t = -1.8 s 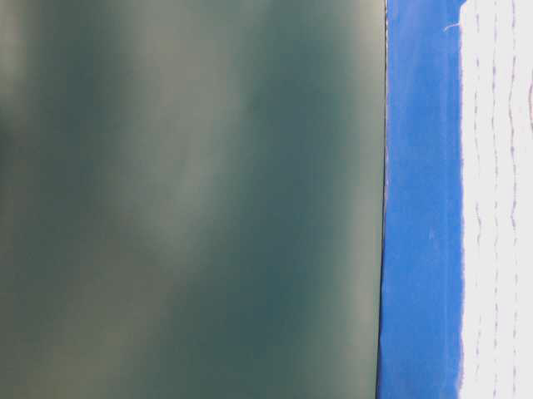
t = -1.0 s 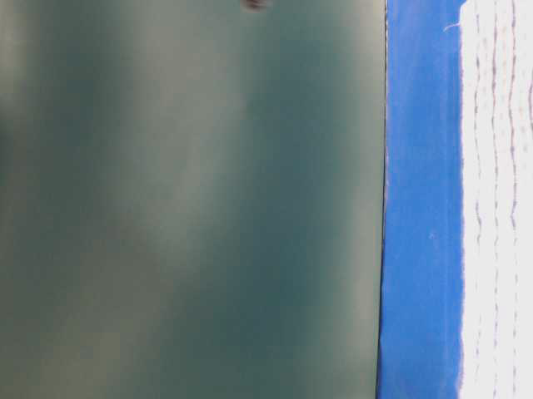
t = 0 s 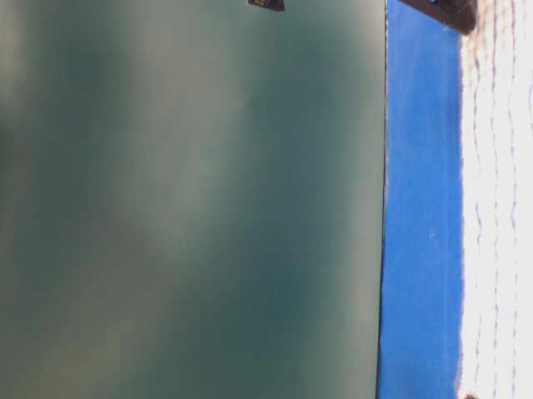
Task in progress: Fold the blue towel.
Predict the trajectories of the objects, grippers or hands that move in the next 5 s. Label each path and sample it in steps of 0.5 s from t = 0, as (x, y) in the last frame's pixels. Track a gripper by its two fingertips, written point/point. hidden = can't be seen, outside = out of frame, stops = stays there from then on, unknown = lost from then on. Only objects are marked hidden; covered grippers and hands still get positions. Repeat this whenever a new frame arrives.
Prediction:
blue-striped white towel: (508, 201) (507, 201) (500, 202) (492, 203) (495, 203) (516, 200) hidden hidden hidden hidden hidden
left gripper: (467, 396)/(473, 397) (461, 392)/(467, 395) (431, 393)/(437, 395) (402, 394)/(407, 395) (384, 394)/(389, 396) outside outside outside outside outside outside
right gripper: (466, 33)/(474, 27) (460, 40)/(466, 35) (440, 34)/(447, 29) (421, 28)/(428, 23) (409, 25)/(416, 20) outside outside outside outside outside outside

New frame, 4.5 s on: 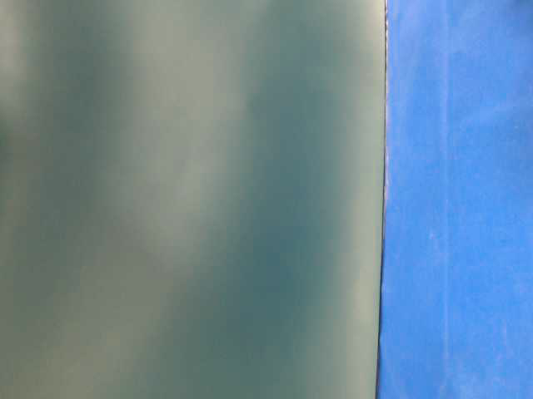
blue-striped white towel: hidden hidden hidden (518, 199) (459, 199) (435, 199) (428, 176) (420, 100) (424, 31) (468, 19) (492, 114)
left gripper: outside outside outside outside outside outside (373, 201)/(388, 209) (365, 94)/(379, 98) (367, 0)/(380, 0) (415, 8)/(427, 8) (518, 124)/(519, 135)
right gripper: outside outside outside outside outside (283, 26)/(291, 20) (274, 62)/(281, 56) (270, 90)/(276, 84) (263, 86)/(269, 80) (284, 78)/(290, 73) (322, 159)/(327, 153)

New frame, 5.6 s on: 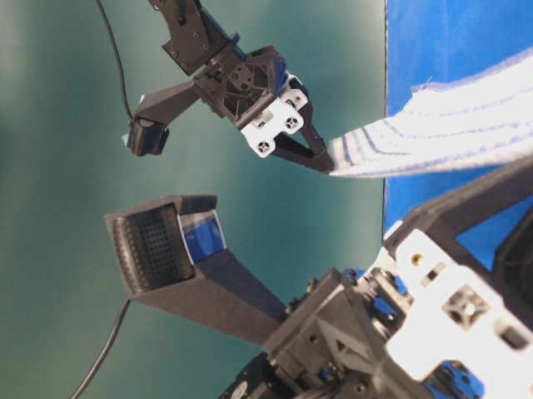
blue-striped white towel: (496, 133) (500, 154) (500, 154) (500, 154) (500, 154) (500, 154) (500, 154) (499, 154) (491, 153) (481, 153) (470, 152)
left gripper: (531, 145)/(531, 158) (507, 204)/(531, 222) (379, 278)/(398, 291) (251, 353)/(262, 359) (282, 313)/(291, 318) (350, 246)/(358, 251) (413, 208)/(422, 212) (422, 206)/(429, 210) (413, 209)/(419, 213) (394, 209)/(400, 213) (372, 207)/(378, 212)
right gripper: (328, 173)/(333, 167) (312, 172)/(317, 165) (276, 104)/(284, 97) (241, 35)/(250, 28) (286, 51)/(295, 45) (351, 88)/(358, 83) (414, 104)/(422, 96) (425, 107)/(432, 101) (409, 108)/(415, 102) (391, 107)/(396, 102) (370, 101)/(377, 95)

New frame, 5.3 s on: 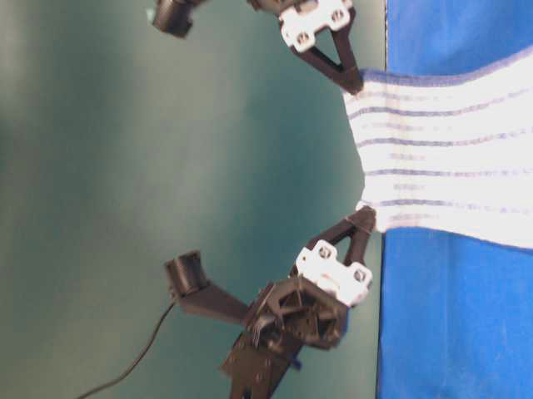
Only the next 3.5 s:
blue-striped white towel: (465, 151) (481, 144) (503, 144) (513, 146) stops
left gripper: (367, 207)/(374, 212) (421, 213)/(431, 220) (484, 234)/(498, 244) (509, 248)/(527, 262) (511, 250)/(531, 271) outside outside outside
right gripper: (355, 93)/(361, 86) (401, 66)/(410, 58) (460, 47)/(470, 37) (491, 47)/(506, 34) (504, 56)/(525, 41) outside outside outside

